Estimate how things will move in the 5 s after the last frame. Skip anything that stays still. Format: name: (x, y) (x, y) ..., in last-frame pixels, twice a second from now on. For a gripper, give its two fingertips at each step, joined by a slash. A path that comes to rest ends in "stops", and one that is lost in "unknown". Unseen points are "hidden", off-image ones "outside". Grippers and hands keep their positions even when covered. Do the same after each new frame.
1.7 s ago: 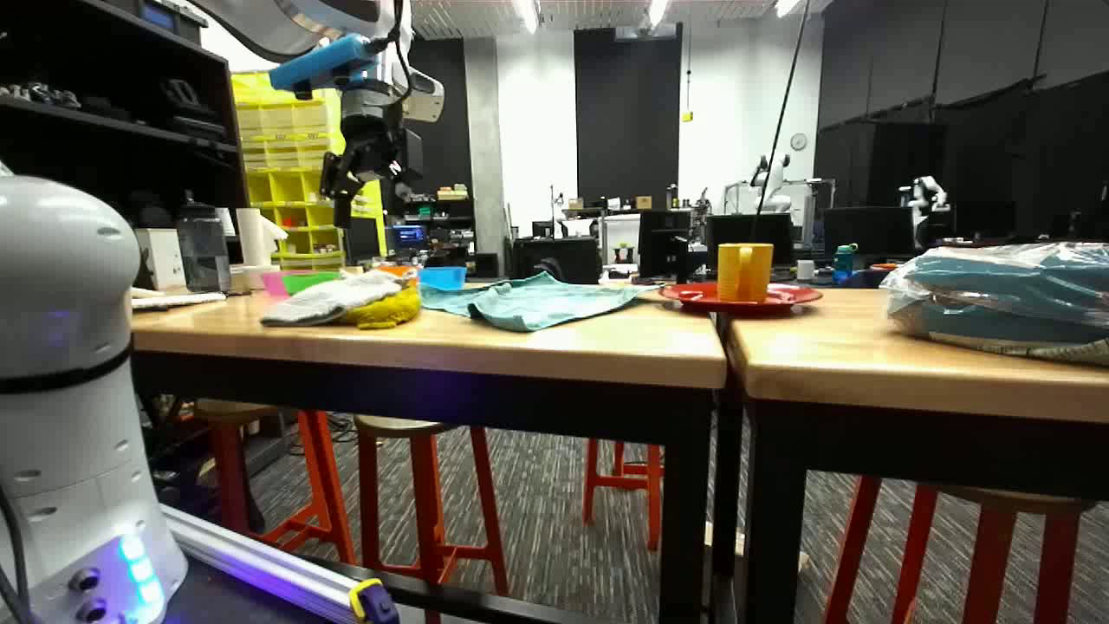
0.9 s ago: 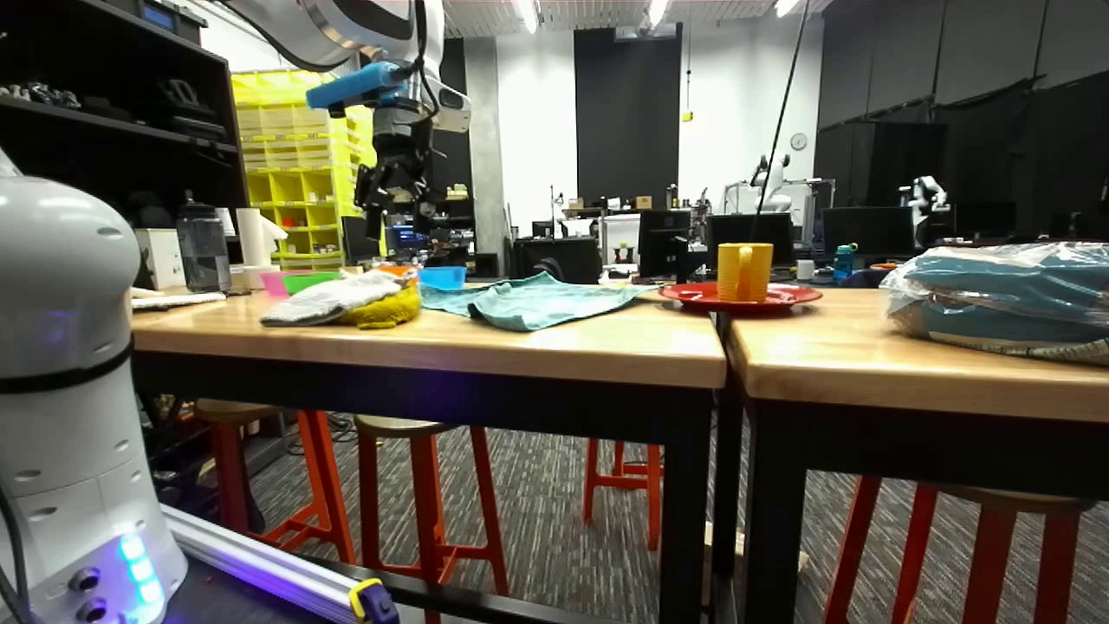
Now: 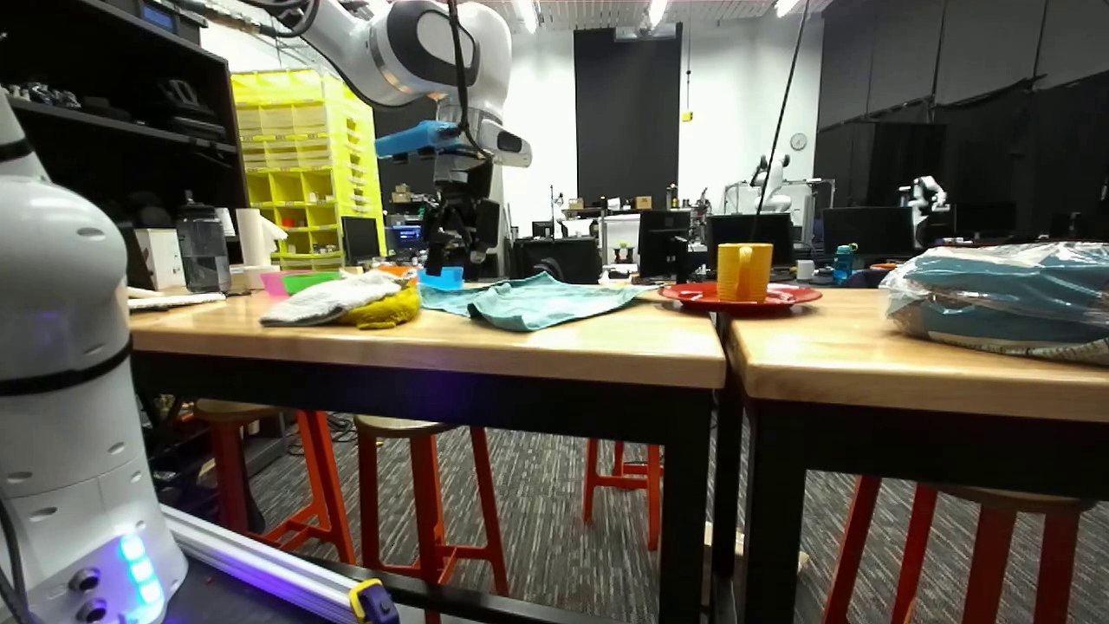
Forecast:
gripper: (469, 283)/(435, 279) (470, 292)/(447, 288) (469, 293)/(447, 288) (470, 294)/(447, 289) (490, 304)/(471, 298) (523, 309)/(507, 304) (533, 318)/(522, 312) (527, 328)/(525, 325) (515, 332)/(515, 332) (512, 332)/(512, 330) (505, 324)/(508, 316)

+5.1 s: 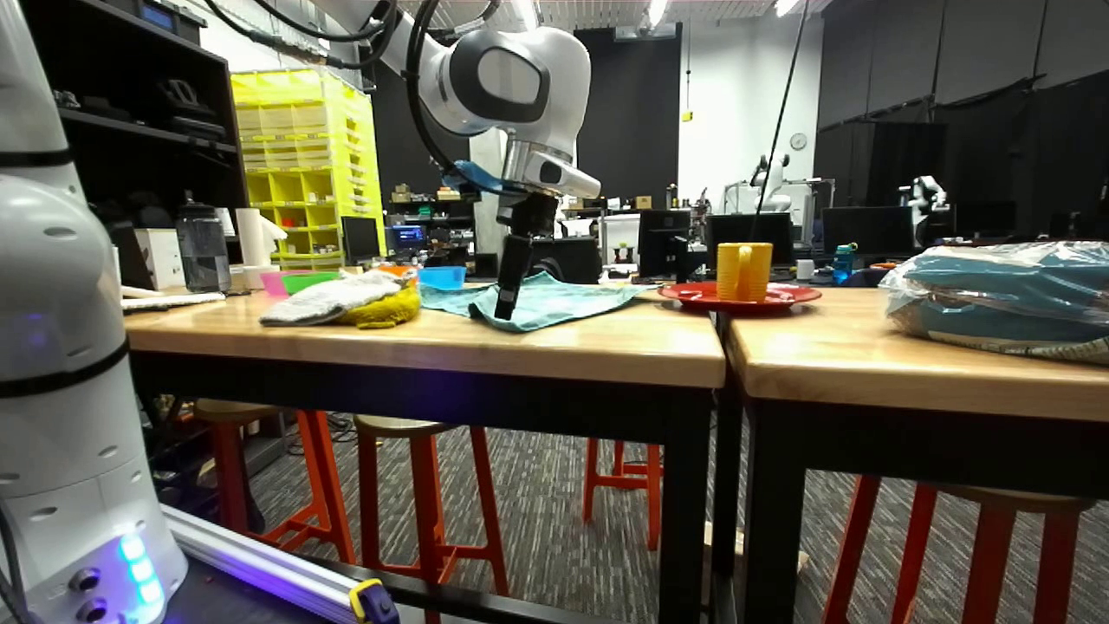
teal towel: (529, 302) (529, 302) (529, 302) (529, 302) (532, 302) (537, 297) (551, 288) (566, 279) (557, 276) (538, 270) (519, 268)
gripper: (503, 321)/(507, 312) (500, 327)/(504, 315) (513, 329)/(514, 321) (516, 326)/(516, 326) (525, 316)/(525, 315) (541, 285)/(541, 285) (572, 255)/(572, 255) (601, 230)/(601, 230) (554, 210)/(553, 210) (495, 195)/(495, 195) (448, 192)/(448, 192)

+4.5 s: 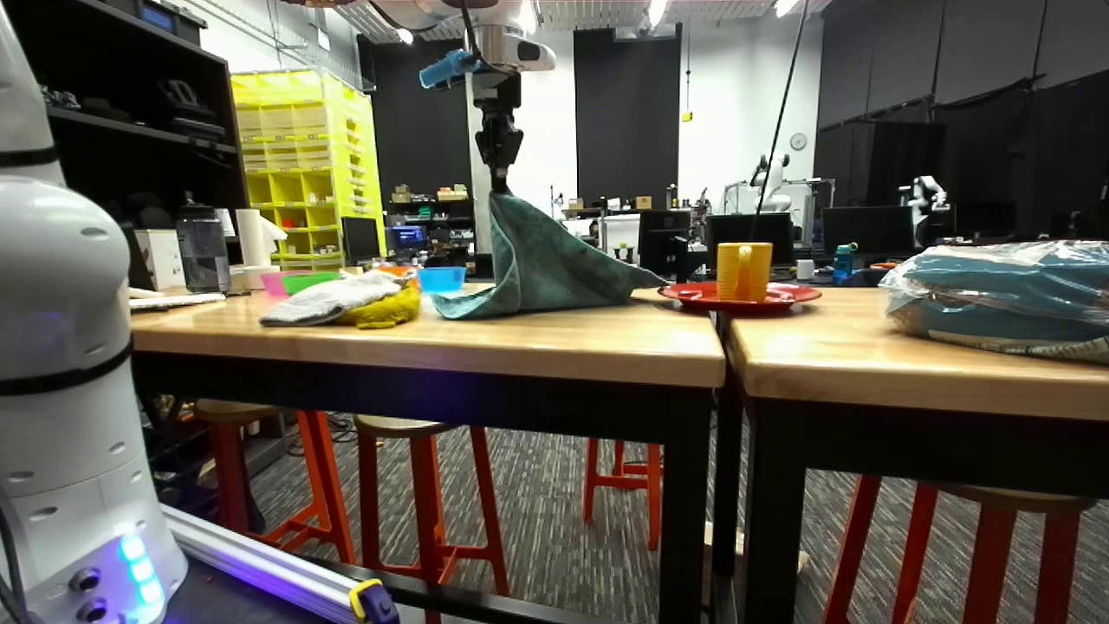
teal towel: (539, 270) (520, 269) (502, 267) (487, 265) (487, 262) (488, 262) (493, 275) (498, 287) stops
gripper: (499, 195)/(499, 195) (451, 192)/(450, 192) (440, 194)/(440, 194) (451, 190)/(450, 190) (466, 180)/(466, 181) (467, 180)/(466, 180) (474, 185)/(467, 188) (490, 171)/(472, 183) (501, 173)/(478, 190) (501, 174)/(478, 192) (510, 183)/(487, 200)

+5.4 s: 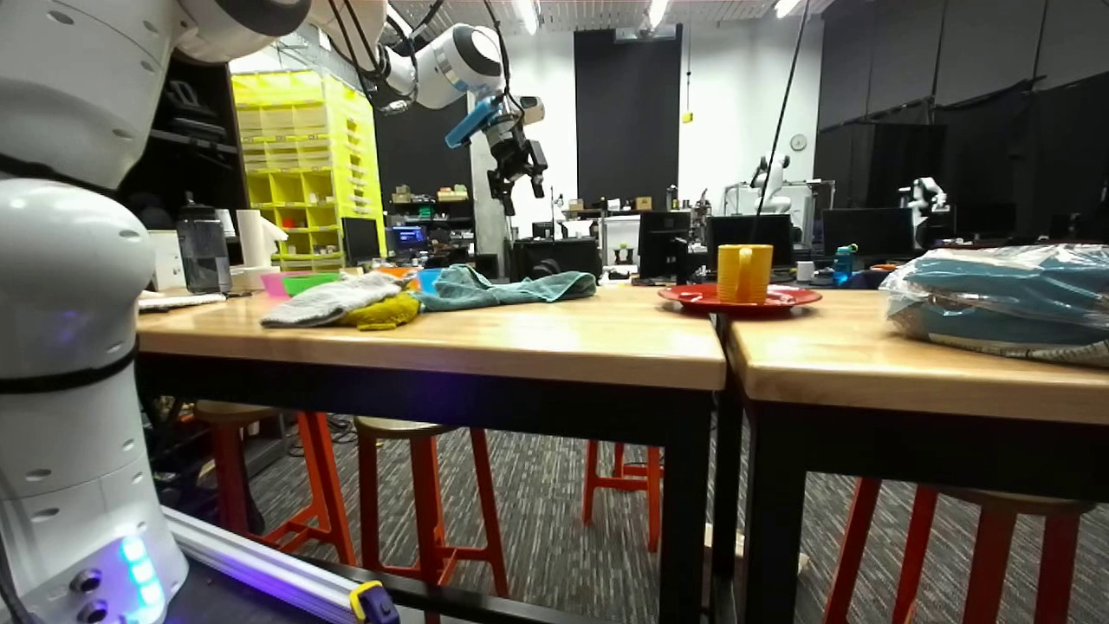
teal towel: (499, 289) (499, 289) (499, 289) (499, 289) (499, 289) (499, 289) (499, 289) (499, 289) (499, 289) (507, 289) (532, 287)
gripper: (538, 198)/(511, 215) (557, 220)/(526, 232) (571, 244)/(538, 253) (577, 260)/(544, 265) (585, 263)/(552, 269) (587, 266)/(555, 272) (587, 266)/(555, 272) (594, 280)/(561, 285) (588, 294)/(569, 294) (582, 286)/(580, 286) (607, 270)/(605, 271)

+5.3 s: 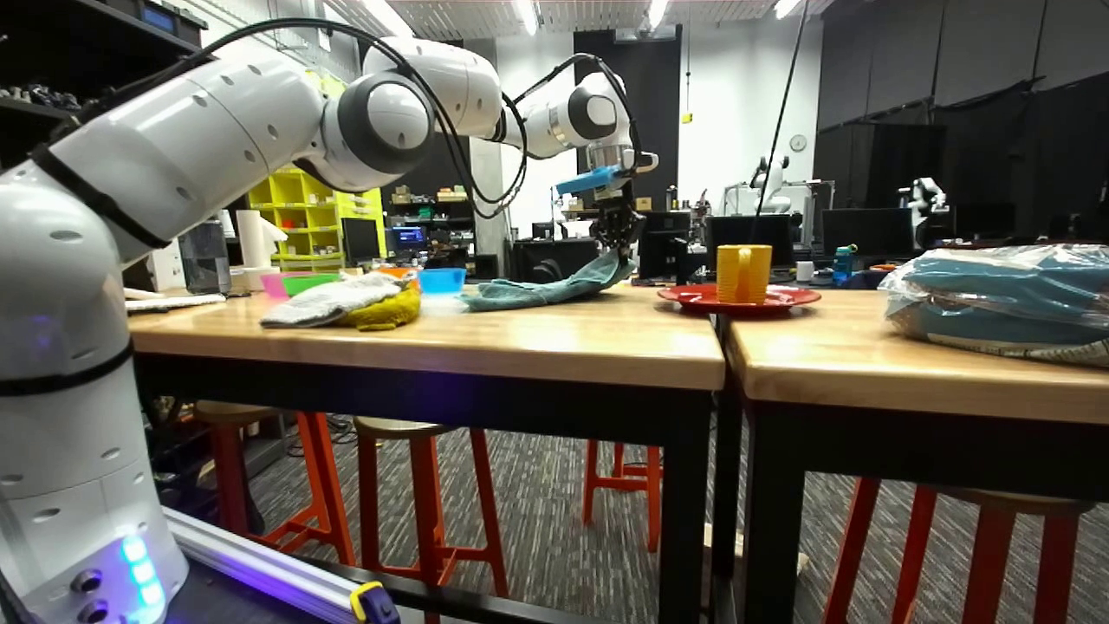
teal towel: (549, 286) (551, 285) (546, 283) (539, 281) (532, 278) (523, 280) (515, 283) (506, 287) (499, 289) stops
gripper: (620, 265)/(619, 265) (615, 262)/(613, 262) (583, 260)/(582, 260) (557, 247)/(556, 247) (537, 240)/(535, 240) (519, 248)/(518, 248) (500, 255)/(499, 255) (479, 269)/(477, 269) (463, 280)/(452, 277) (473, 261)/(448, 257) (501, 252)/(474, 246)

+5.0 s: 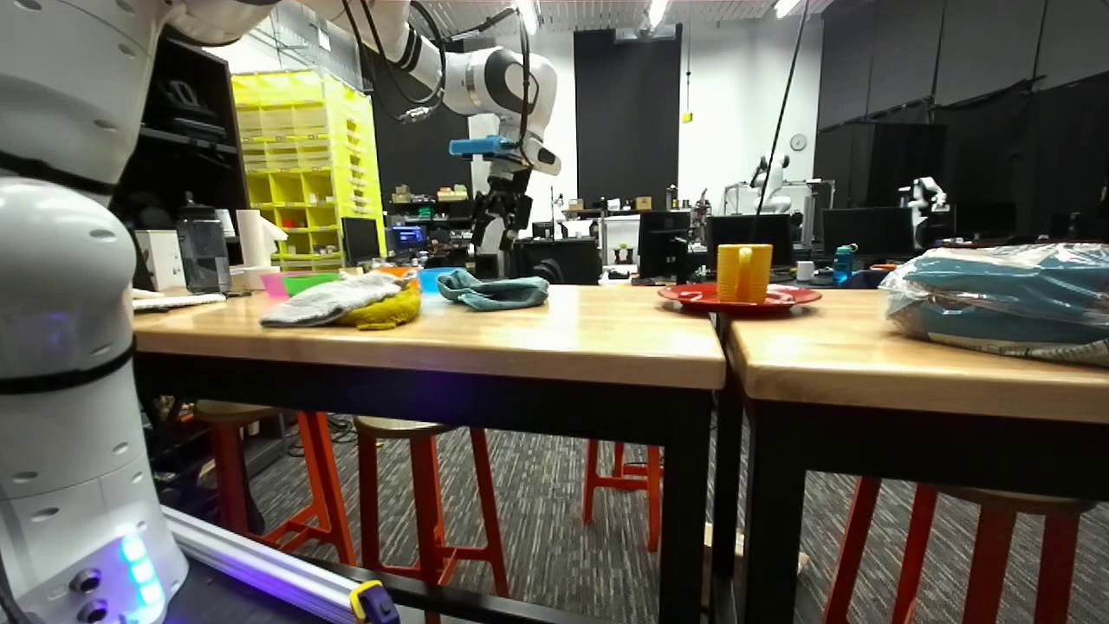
teal towel: (494, 289) (494, 289) (494, 289) (494, 289) (494, 289) (494, 288) (499, 287) (518, 282) (531, 275) (527, 275) (516, 280)
gripper: (501, 252)/(474, 246) (510, 272)/(487, 258) (498, 291)/(476, 276) (487, 311)/(470, 292) (485, 311)/(478, 302) (482, 298)/(482, 298) (494, 285)/(494, 284) (523, 265)/(523, 264) (544, 242)/(543, 241) (509, 240)/(508, 240) (478, 251)/(477, 250)

